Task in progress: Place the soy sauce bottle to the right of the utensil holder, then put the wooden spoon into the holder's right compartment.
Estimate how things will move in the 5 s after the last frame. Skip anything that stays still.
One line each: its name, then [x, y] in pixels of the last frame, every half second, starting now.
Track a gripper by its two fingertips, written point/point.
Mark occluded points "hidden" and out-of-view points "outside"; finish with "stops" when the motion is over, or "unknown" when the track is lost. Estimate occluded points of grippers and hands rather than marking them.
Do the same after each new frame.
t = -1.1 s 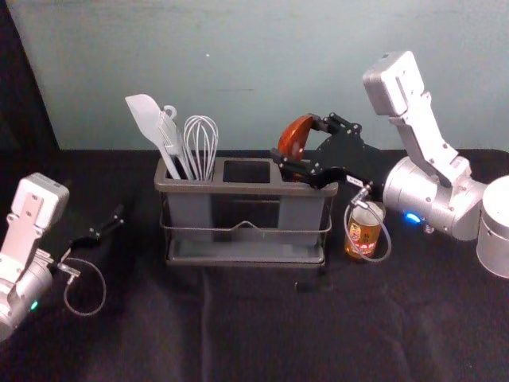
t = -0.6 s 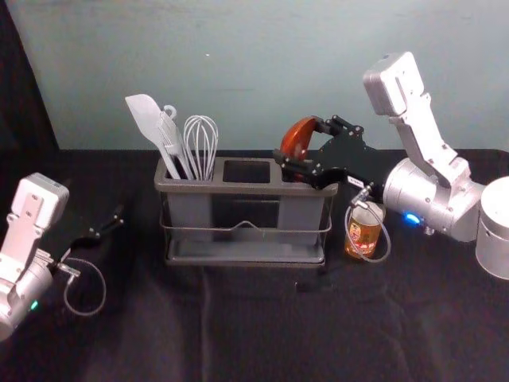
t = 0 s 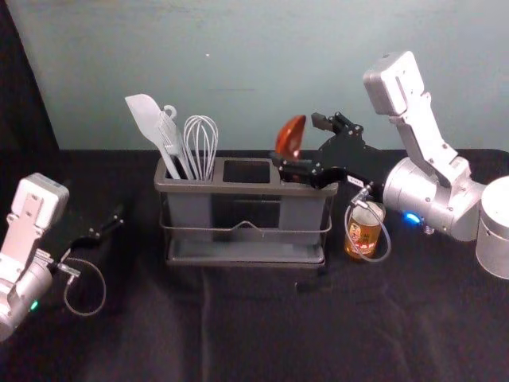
robot's right gripper: [273, 157]/[312, 119] [273, 157]/[312, 119] [282, 149]/[325, 109] [302, 153]/[352, 113] [329, 197]/[383, 160] [312, 257]/[366, 218] [314, 253]/[367, 216] stops

